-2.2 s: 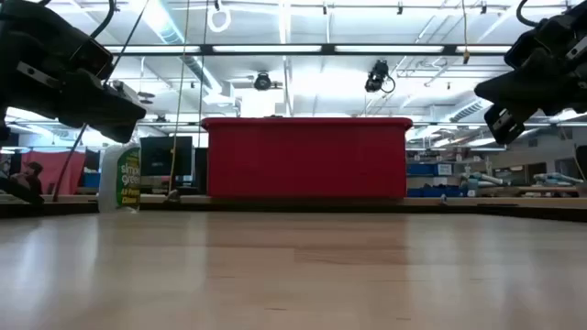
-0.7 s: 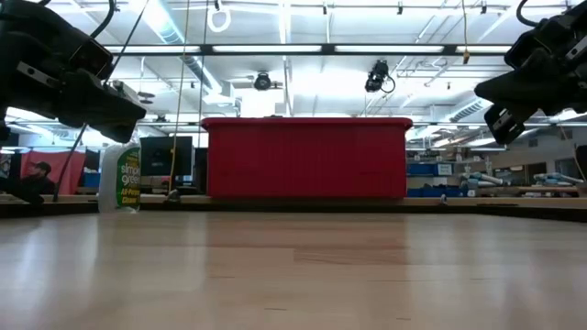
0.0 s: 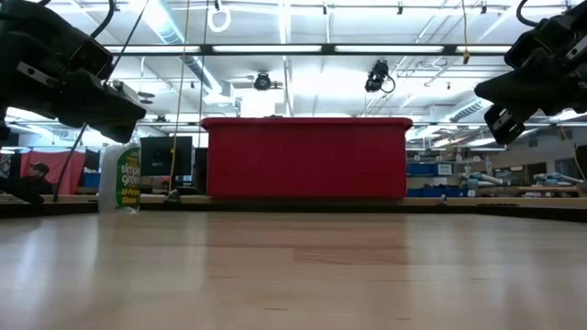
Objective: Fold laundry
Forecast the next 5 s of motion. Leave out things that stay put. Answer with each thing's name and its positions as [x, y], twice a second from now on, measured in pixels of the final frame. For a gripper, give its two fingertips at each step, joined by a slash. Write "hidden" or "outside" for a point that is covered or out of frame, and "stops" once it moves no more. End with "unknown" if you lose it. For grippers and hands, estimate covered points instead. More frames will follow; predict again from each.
gray t-shirt: hidden hidden hidden hidden hidden hidden hidden hidden hidden [301, 103] [295, 113]
robot's left gripper: [140, 113]/[140, 113] [145, 99]/[144, 99] [163, 114]/[163, 113] [162, 112]/[162, 112] [174, 81]/[174, 80] [237, 79]/[238, 78] [269, 107]/[280, 97] [280, 140]/[291, 134] [286, 159]/[295, 156] [299, 107]/[300, 107] [295, 1]/[295, 0]
robot's right gripper: [478, 92]/[476, 94] [478, 92]/[476, 94] [470, 98]/[469, 99] [457, 70]/[457, 72] [437, 109]/[437, 110] [401, 99]/[402, 100] [380, 98]/[381, 100] [378, 110]/[379, 112] [383, 115]/[387, 119] [387, 118]/[388, 119] [378, 101]/[379, 102]

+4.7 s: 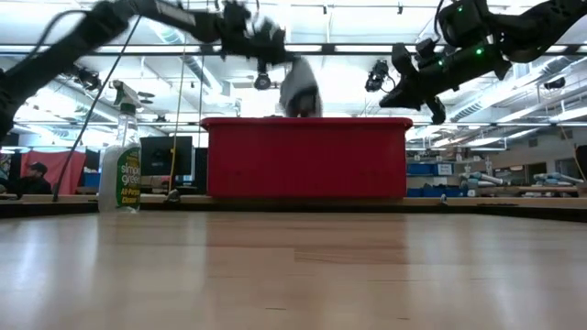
gray t-shirt: [301, 103] [290, 123] [280, 143] [269, 164] [258, 186] [253, 194] stops
robot's left gripper: [299, 49]/[299, 49] [296, 15]/[297, 15] [290, 91]/[291, 90] [249, 144]/[249, 143] [213, 171]/[218, 165] [225, 124]/[232, 116] [240, 110]/[247, 102] [244, 109]/[250, 102] [268, 97]/[274, 86] [275, 109]/[285, 98] [271, 137]/[275, 131]
robot's right gripper: [378, 104]/[379, 105] [379, 104]/[380, 104] [384, 117]/[385, 117] [391, 132]/[392, 133] [378, 142]/[383, 146] [357, 145]/[363, 152] [355, 143]/[360, 150] [349, 139]/[353, 147] [342, 133]/[346, 140] [353, 153]/[357, 159] [369, 173]/[374, 179]

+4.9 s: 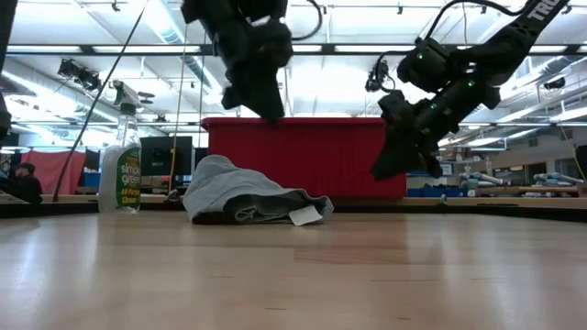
robot's left gripper: [276, 124]/[281, 117] [239, 175]/[239, 170] [228, 190]/[225, 185] [255, 199]/[257, 193] [258, 199]/[264, 195] [245, 219]/[255, 215] [261, 187]/[262, 187] [281, 84]/[281, 84] [214, 141]/[215, 140] [208, 143]/[214, 132] [193, 150]/[196, 141]
robot's right gripper: [371, 175]/[376, 181] [347, 146]/[353, 153] [343, 139]/[349, 148] [343, 136]/[348, 145] [343, 137]/[349, 146] [347, 145]/[352, 152] [346, 143]/[351, 151] [342, 139]/[349, 147] [348, 137]/[355, 146] [345, 198]/[368, 215] [324, 215]/[331, 221]

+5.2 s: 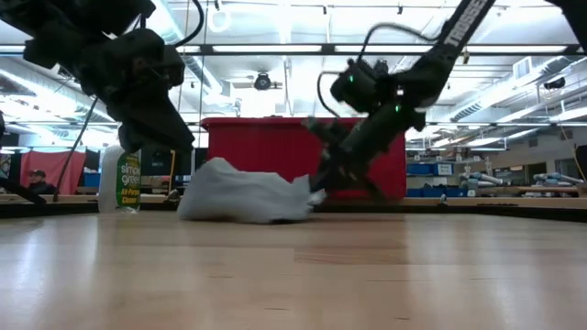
gray t-shirt: [246, 193] [240, 181] [251, 190] [258, 197] [250, 195] [259, 178] [350, 149] [389, 164] [393, 169] [389, 167] [386, 165]
robot's left gripper: [191, 148]/[192, 139] [207, 118]/[207, 109] [221, 161]/[219, 153] [248, 225]/[251, 226] [254, 199]/[254, 199] [214, 134]/[214, 134] [227, 11]/[227, 11] [288, 100]/[293, 96] [332, 139]/[345, 133] [347, 134]/[353, 129] [339, 143]/[346, 139]
robot's right gripper: [305, 198]/[307, 199] [299, 125]/[300, 126] [324, 161]/[325, 162] [310, 205]/[312, 206] [306, 204]/[308, 205] [311, 119]/[312, 120] [351, 21]/[351, 22] [373, 68]/[374, 69] [370, 65]/[371, 66] [366, 58]/[366, 59] [365, 58]/[365, 59]

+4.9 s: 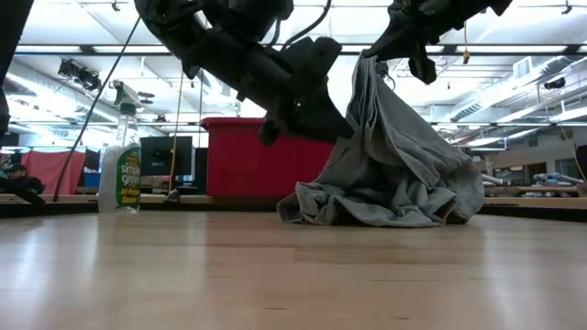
gray t-shirt: [387, 165] [379, 164] [359, 171] [341, 176] [304, 179] [273, 180] [273, 180] [273, 180] [281, 182] [282, 180] [264, 165]
robot's left gripper: [342, 139]/[350, 133] [311, 129]/[311, 129] [305, 73]/[305, 73] [283, 91]/[283, 91] [194, 89]/[194, 89] [199, 90]/[199, 90] [207, 92]/[207, 92] [188, 100]/[188, 100] [217, 103]/[217, 103] [220, 96]/[220, 96] [215, 84]/[215, 84]
robot's right gripper: [365, 58]/[365, 59] [366, 61]/[367, 63] [380, 99]/[381, 100] [380, 129]/[384, 134] [400, 177]/[408, 183] [365, 139]/[374, 148] [300, 171]/[309, 180] [350, 156]/[350, 157] [379, 77]/[382, 89] [338, 150]/[347, 161] [316, 208]/[320, 214]

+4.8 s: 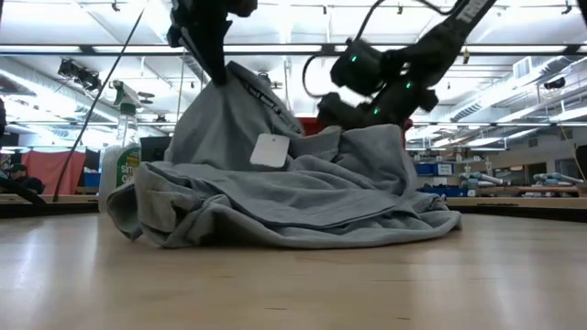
gray t-shirt: [277, 176] [244, 148] [220, 127] [227, 128] [234, 130] [238, 131] [238, 131] [245, 112] [255, 82] [258, 69] [268, 71]
robot's left gripper: [220, 83]/[220, 83] [211, 64]/[211, 64] outside outside outside outside outside outside outside outside outside
robot's right gripper: [313, 190]/[321, 202] [316, 172]/[316, 172] outside [338, 14]/[339, 23] [306, 26]/[311, 49] [260, 65]/[272, 79] [250, 54]/[261, 71] [253, 32]/[265, 47] outside outside outside

